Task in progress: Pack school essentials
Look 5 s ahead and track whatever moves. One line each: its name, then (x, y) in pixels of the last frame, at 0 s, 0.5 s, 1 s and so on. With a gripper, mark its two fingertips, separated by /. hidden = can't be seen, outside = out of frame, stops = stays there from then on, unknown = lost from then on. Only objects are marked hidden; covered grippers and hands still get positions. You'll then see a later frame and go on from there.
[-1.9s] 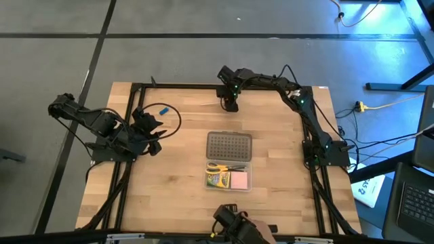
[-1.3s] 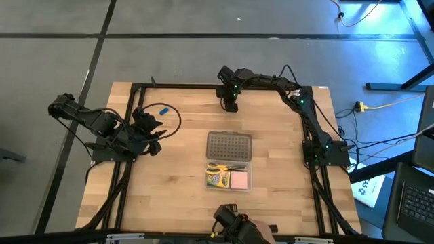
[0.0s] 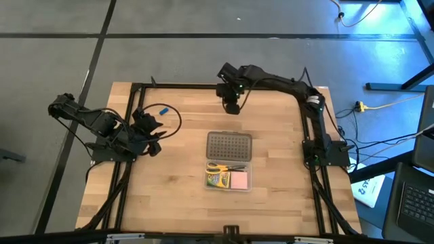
white pencil: (218, 104) (220, 113) (220, 144) (222, 161) (225, 163) stops
robot's left gripper: (164, 125)/(167, 132) (164, 127)/(167, 134) (165, 135)/(167, 142) (165, 141)/(166, 148) (166, 143)/(168, 150) (166, 143)/(168, 150) (166, 142)/(168, 150) (167, 138)/(169, 144) (165, 122)/(169, 127) (159, 111)/(164, 114) (160, 103)/(165, 107)
robot's right gripper: (224, 103)/(224, 102) (227, 120)/(227, 119) (230, 145)/(230, 143) (234, 171)/(234, 169) (237, 172)/(237, 170) (239, 172)/(239, 170) (239, 173)/(240, 168) (237, 171)/(238, 166) (235, 157)/(236, 152) (229, 154)/(230, 148) (226, 146)/(227, 140)

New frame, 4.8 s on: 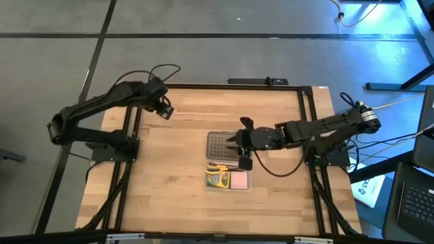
robot's left gripper: (159, 106)/(165, 109) (163, 98)/(169, 101) (161, 102)/(166, 104) (161, 105)/(166, 108) (161, 106)/(165, 109) (161, 109)/(165, 113) (162, 110)/(166, 113) (163, 111)/(166, 113) (164, 112)/(166, 114) (171, 117)/(173, 119) (194, 141)/(194, 143)
robot's right gripper: (226, 148)/(227, 142) (226, 145)/(227, 139) (226, 145)/(227, 139) (226, 145)/(227, 139) (226, 145)/(227, 139) (226, 145)/(227, 139) (226, 145)/(227, 139) (226, 145)/(227, 139) (226, 145)/(227, 139) (233, 147)/(234, 141) (244, 146)/(244, 140)

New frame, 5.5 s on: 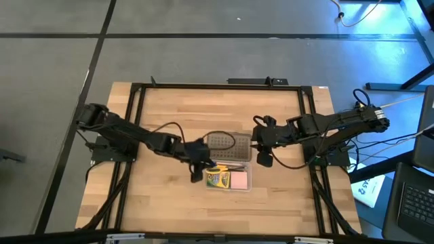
blue eraser: (212, 166) (214, 171) (215, 175) (214, 178) stops
robot's left gripper: (212, 164)/(212, 167) (216, 174)/(216, 177) (216, 175)/(215, 178) (214, 178)/(214, 181) (214, 178)/(214, 181) (215, 176)/(214, 182) (209, 182)/(208, 187) (202, 174)/(201, 180) (208, 179)/(206, 185) (214, 176)/(212, 182) (214, 177)/(212, 183)
robot's right gripper: (251, 147)/(252, 141) (251, 146)/(252, 141) (251, 146)/(252, 141) (250, 146)/(252, 141) (250, 146)/(252, 141) (250, 146)/(252, 141) (251, 146)/(252, 141) (249, 147)/(251, 142) (248, 142)/(250, 136) (253, 133)/(256, 129) (255, 135)/(259, 132)

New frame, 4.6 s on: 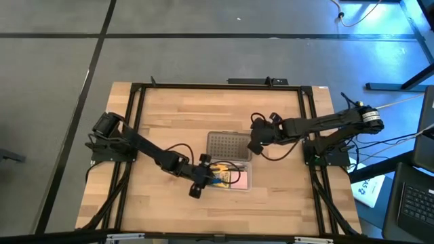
clear pencil case with gray lid: (229, 161) (229, 161) (229, 161) (229, 159) (227, 156) (224, 158) (222, 160) (220, 162) (219, 164) (218, 166) (215, 168)
blue eraser: (216, 180) (216, 180) (216, 180) (217, 179) (216, 177) (215, 176) (213, 175) (212, 174) hidden hidden (207, 192)
white pencil: (226, 163) (226, 163) (226, 163) (227, 162) (224, 159) hidden hidden hidden hidden hidden (212, 169)
yellow-handled scissors: (224, 168) (224, 168) (224, 168) (224, 167) (223, 163) (221, 162) (219, 161) (217, 160) (216, 161) (215, 163) (213, 170)
yellow crayon box: (218, 179) (218, 179) (218, 179) (219, 177) (218, 174) (216, 173) (214, 172) (213, 171) (211, 171) (209, 173) (208, 181)
pink sticky notes: (239, 180) (239, 180) (239, 180) (239, 178) (239, 173) (237, 171) (234, 168) (232, 167) (231, 170) (229, 173) (228, 178)
robot's left gripper: (214, 177)/(212, 183) (214, 177)/(212, 183) (214, 177)/(212, 183) (214, 175)/(213, 181) (215, 173)/(213, 179) (213, 173)/(212, 179) (210, 172)/(209, 178) (210, 171)/(209, 177) (209, 173)/(207, 179) (209, 176)/(207, 182) (205, 179)/(203, 186)
robot's right gripper: (254, 133)/(258, 128) (258, 134)/(261, 131) (255, 136)/(258, 133) (251, 140)/(254, 137) (246, 143)/(248, 139) (243, 142)/(244, 137) (240, 142)/(241, 137) (238, 144)/(238, 139) (239, 146)/(239, 141) (239, 149)/(239, 144) (239, 149)/(239, 144)

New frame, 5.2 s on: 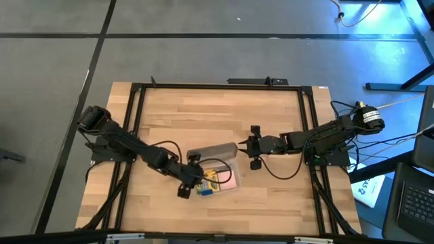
clear pencil case with gray lid: (214, 169) (213, 163) (212, 159) (212, 159) (212, 159) (212, 159) (211, 159) (212, 161) (213, 162) (214, 164) (215, 166)
blue eraser: (207, 192) (205, 190) (201, 185) (201, 185) (201, 185) (201, 185) (201, 185) (203, 187) (205, 190) (207, 192) (209, 193)
robot's left gripper: (204, 177)/(202, 183) (203, 179)/(201, 185) (196, 169)/(195, 175) (181, 151)/(182, 156) (181, 144)/(183, 149) (184, 140)/(186, 145) (185, 142)/(187, 147) (188, 143)/(189, 149) (188, 145)/(189, 150) (188, 146)/(189, 152) (190, 148)/(190, 154)
robot's right gripper: (238, 149)/(238, 144) (238, 149)/(238, 144) (238, 147)/(238, 142) (237, 140)/(238, 135) (238, 138)/(240, 134) (233, 136)/(234, 132) (230, 136)/(231, 132) (229, 137)/(230, 133) (228, 138)/(229, 134) stops

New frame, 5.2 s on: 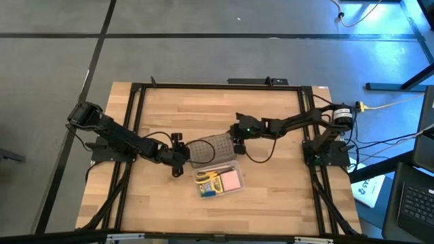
clear pencil case with gray lid: (215, 166) (215, 168) (220, 171) (225, 174) (229, 177) (231, 181) (233, 184) (233, 187) (229, 187) (224, 171) (224, 150)
blue eraser: (210, 194) (210, 197) (217, 199) (225, 200) (231, 202) (231, 203) (231, 203) (231, 204) hidden hidden hidden
white pencil: (213, 169) (213, 171) (217, 173) (221, 176) (224, 178) hidden hidden hidden hidden hidden hidden
yellow-handled scissors: (213, 176) (212, 178) (216, 180) (221, 181) (224, 183) hidden hidden hidden hidden hidden hidden
yellow crayon box: (211, 187) (210, 189) (217, 191) (223, 193) (228, 195) hidden hidden hidden hidden hidden hidden
pink sticky notes: (230, 181) (229, 182) (234, 182) (239, 182) (243, 182) hidden hidden hidden hidden hidden hidden
robot's left gripper: (190, 149)/(190, 154) (190, 149)/(190, 154) (197, 152)/(196, 158) (200, 157)/(199, 163) (205, 163)/(203, 169) (207, 173)/(205, 179) (209, 179)/(206, 185) (203, 171)/(201, 178) (202, 171)/(201, 178) (201, 171)/(199, 178) (199, 167)/(197, 174)
robot's right gripper: (226, 138)/(226, 134) (227, 139)/(227, 134) (228, 138)/(228, 133) (229, 139)/(229, 134) (230, 135)/(230, 130) (232, 132)/(232, 127) (234, 133)/(234, 127) (239, 176)/(238, 170) (238, 185)/(237, 179) (229, 164)/(230, 159) (225, 140)/(228, 136)

